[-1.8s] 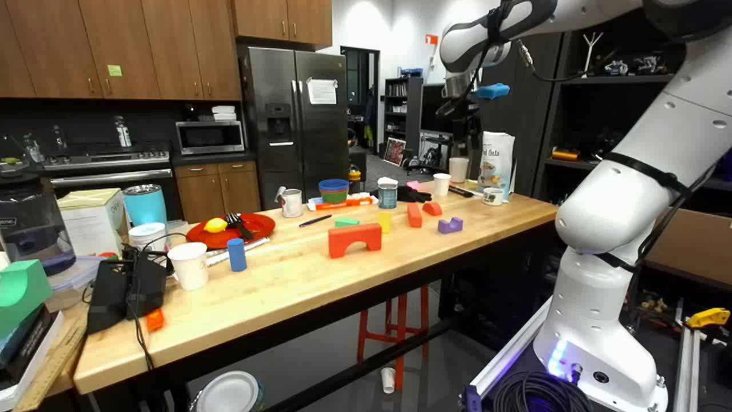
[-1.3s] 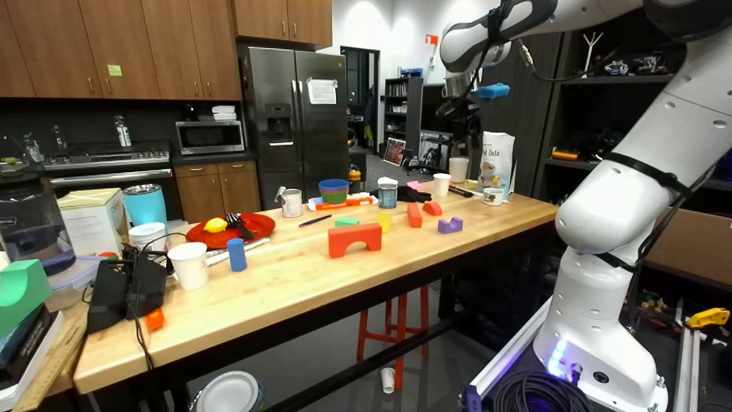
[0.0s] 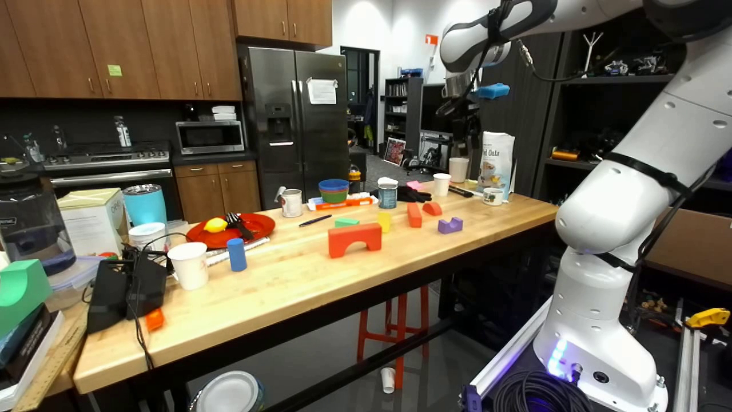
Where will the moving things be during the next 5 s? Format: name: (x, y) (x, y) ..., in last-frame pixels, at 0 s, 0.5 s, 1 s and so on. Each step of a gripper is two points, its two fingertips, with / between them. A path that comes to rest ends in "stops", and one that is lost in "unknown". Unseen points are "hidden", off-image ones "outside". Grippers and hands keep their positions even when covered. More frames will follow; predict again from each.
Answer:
gripper: (475, 150)/(465, 157) (475, 150)/(465, 157) (478, 140)/(470, 150) (451, 133)/(448, 148) (429, 171)/(425, 182) (427, 199)/(424, 205) (435, 205)/(432, 208) (447, 196)/(443, 203) (449, 193)/(446, 200) (434, 181)/(436, 191) (422, 193)/(425, 203)

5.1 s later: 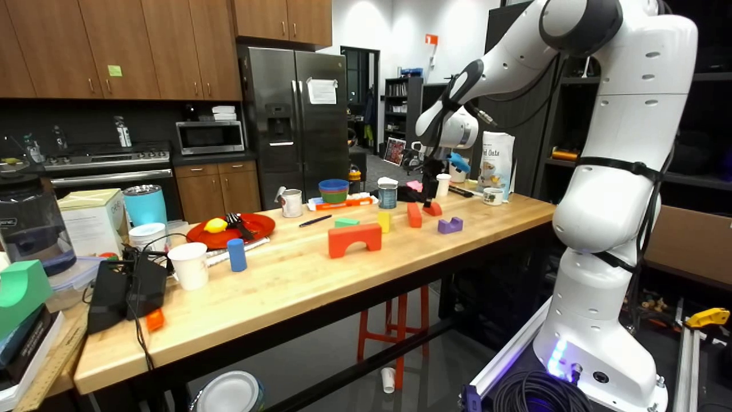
gripper: (423, 198)/(426, 208) (434, 206)/(432, 212) (434, 207)/(432, 213) (415, 206)/(409, 206) (396, 207)/(391, 200) (393, 214)/(390, 205) (396, 215)/(392, 208) (411, 204)/(402, 203) (424, 202)/(410, 199) (427, 203)/(410, 198) (434, 207)/(413, 202)

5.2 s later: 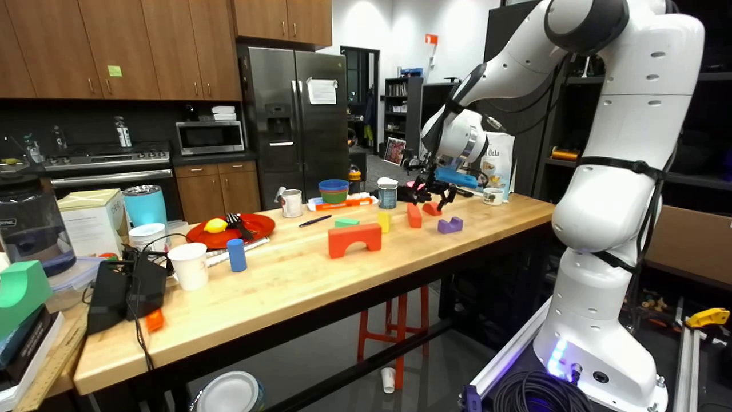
gripper: (437, 211)/(415, 206) (435, 219)/(413, 214) (428, 215)/(413, 212) (421, 213)/(415, 211) (420, 213)/(415, 211) (423, 205)/(417, 204) (429, 194)/(418, 192) (436, 202)/(415, 196) (442, 211)/(420, 205) (433, 211)/(414, 204) (426, 212)/(408, 204)

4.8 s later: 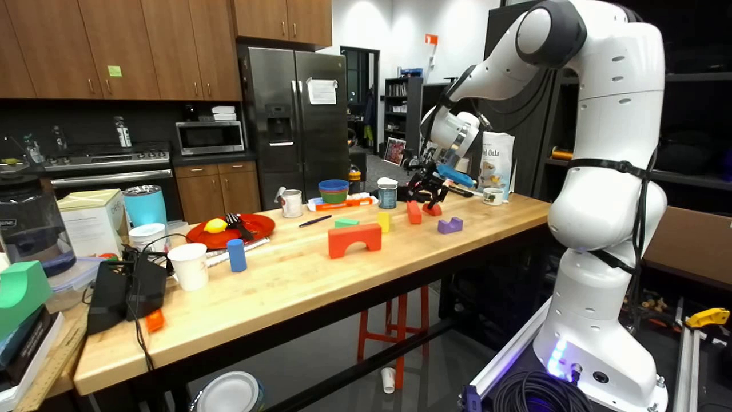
long red rectangular block: (414, 212) (414, 212) (414, 212) (411, 208) (410, 196) (412, 192) (414, 194) (413, 196) (413, 199) (416, 195) (429, 181)
gripper: (427, 210)/(409, 203) (425, 217)/(407, 209) (421, 217)/(410, 213) (418, 214)/(410, 210) (417, 201)/(409, 198) (420, 195)/(412, 193) (424, 206)/(416, 207) (425, 214)/(419, 219) (423, 206)/(418, 212) (424, 201)/(417, 207) (440, 188)/(432, 192)

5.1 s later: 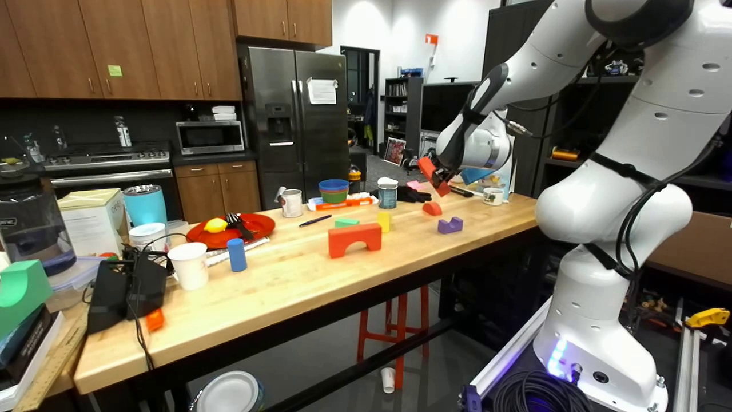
long red rectangular block: (433, 176) (440, 176) (446, 175) (439, 166) (406, 140) (377, 114) (359, 89) (344, 71) (340, 81) (337, 79) (335, 75)
gripper: (443, 183)/(435, 187) (451, 175)/(442, 177) (456, 186)/(446, 184) (447, 174)/(437, 174) (412, 136)/(404, 138) (388, 131)/(383, 135) (377, 113)/(375, 120) (349, 67)/(348, 76) (349, 83)/(350, 88) (355, 91)/(357, 95) (346, 77)/(346, 80)

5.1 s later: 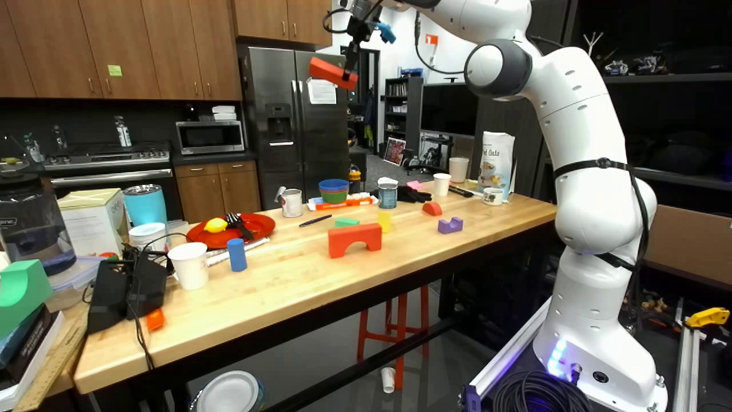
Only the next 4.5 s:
long red rectangular block: (334, 74) (328, 87) (318, 117) (311, 127) (304, 128) (306, 129) (305, 142) (301, 162) (306, 177) (314, 185)
gripper: (345, 77)/(345, 80) (339, 90)/(339, 93) (330, 120)/(330, 121) (324, 131)/(324, 130) (318, 131)/(317, 129) (322, 134)/(319, 130) (322, 141)/(319, 138) (317, 166)/(312, 163) (321, 183)/(314, 179) (329, 186)/(321, 182)

